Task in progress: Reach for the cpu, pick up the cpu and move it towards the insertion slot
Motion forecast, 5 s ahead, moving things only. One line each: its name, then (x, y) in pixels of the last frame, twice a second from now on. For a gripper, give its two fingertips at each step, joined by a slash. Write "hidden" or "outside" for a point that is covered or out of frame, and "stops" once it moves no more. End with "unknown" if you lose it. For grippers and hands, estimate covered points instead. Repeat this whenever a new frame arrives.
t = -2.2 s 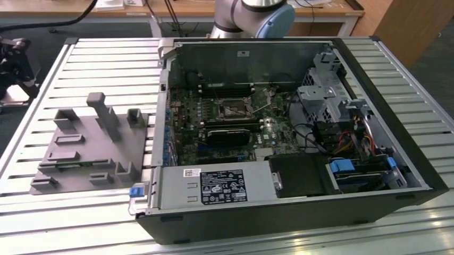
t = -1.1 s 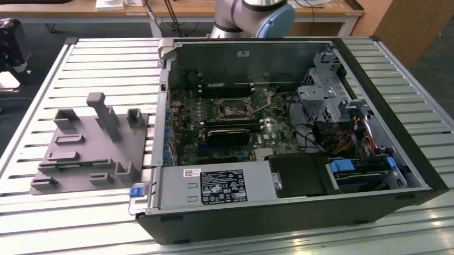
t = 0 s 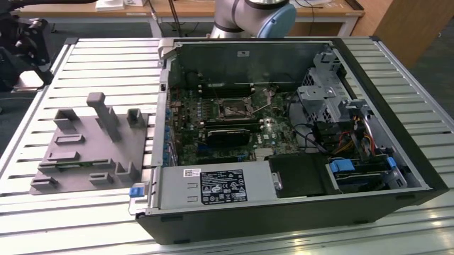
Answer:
square silver CPU chip: (28, 81) (35, 81) (43, 81) (50, 80) (58, 80) (65, 80) (72, 80) (78, 79) (86, 79) (96, 79) (106, 79)
gripper: (47, 81)/(18, 83) (55, 81)/(26, 83) (62, 81)/(33, 82) (69, 81)/(40, 82) (76, 80)/(48, 82) (83, 80)/(55, 82) (88, 80)/(60, 82) (94, 80)/(66, 81) (101, 80)/(73, 81) (110, 79)/(83, 81) (120, 79)/(93, 81)

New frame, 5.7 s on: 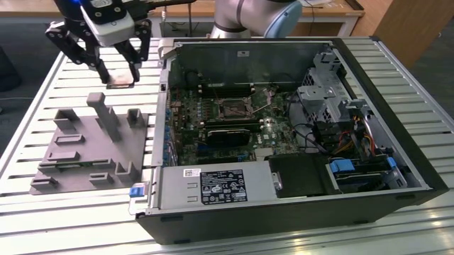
square silver CPU chip: (121, 79) (131, 78) (143, 77) (150, 76) (158, 75) (166, 74) (174, 73) (181, 72) (186, 72) (191, 72) (196, 72)
gripper: (135, 79)/(109, 80) (146, 79)/(119, 80) (157, 78)/(131, 80) (166, 78)/(140, 79) (172, 76)/(146, 77) (179, 75)/(154, 76) (188, 74)/(163, 75) (194, 73)/(170, 74) (199, 73)/(174, 74) (203, 72)/(179, 74) (209, 72)/(185, 74)

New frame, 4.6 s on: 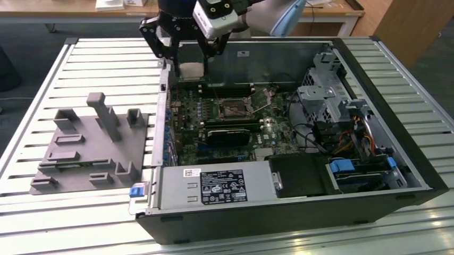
square silver CPU chip: (192, 72) (198, 72) (204, 72) (212, 72) (218, 71) (224, 70) (230, 68) (234, 67) (236, 66) (238, 64) (240, 62)
gripper: (204, 72)/(180, 74) (211, 72)/(187, 74) (216, 72)/(193, 74) (224, 72)/(200, 74) (231, 72)/(208, 73) (239, 72)/(216, 73) (243, 70)/(220, 71) (245, 68)/(222, 69) (247, 67)/(225, 68) (249, 65)/(227, 66) (250, 64)/(229, 65)

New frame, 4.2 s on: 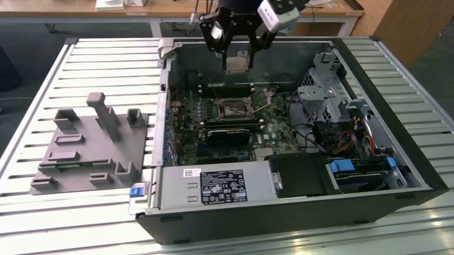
square silver CPU chip: (237, 65) (239, 63) (240, 62) (239, 60) (239, 58) (238, 57) stops
gripper: (248, 66)/(225, 67) (250, 65)/(228, 66) (250, 64)/(228, 65) (250, 62)/(228, 63) (249, 60)/(228, 61) (249, 59)/(228, 60) (249, 58)/(227, 59) stops

